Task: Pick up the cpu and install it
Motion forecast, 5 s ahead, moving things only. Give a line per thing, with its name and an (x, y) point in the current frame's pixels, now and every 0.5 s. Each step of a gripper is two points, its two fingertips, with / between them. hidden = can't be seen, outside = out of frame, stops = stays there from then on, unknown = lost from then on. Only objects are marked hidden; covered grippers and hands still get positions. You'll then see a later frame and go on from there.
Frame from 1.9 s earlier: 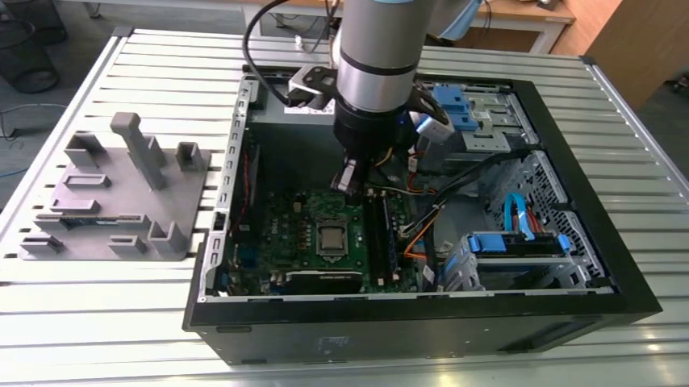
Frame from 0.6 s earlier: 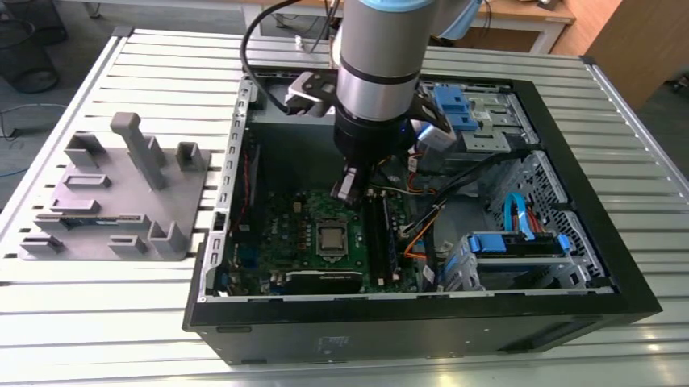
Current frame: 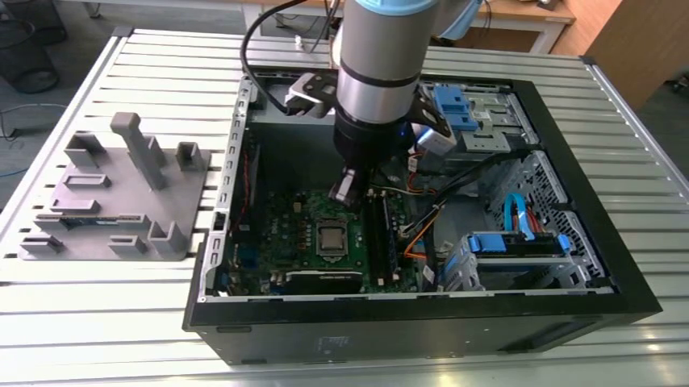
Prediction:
gripper: (361, 222)/(361, 223) (360, 223)/(360, 224) (360, 223)/(360, 224) (360, 224)/(360, 224) (358, 226)/(358, 226) (358, 228)/(357, 229) (358, 231)/(358, 231) (359, 233)/(359, 233) stops

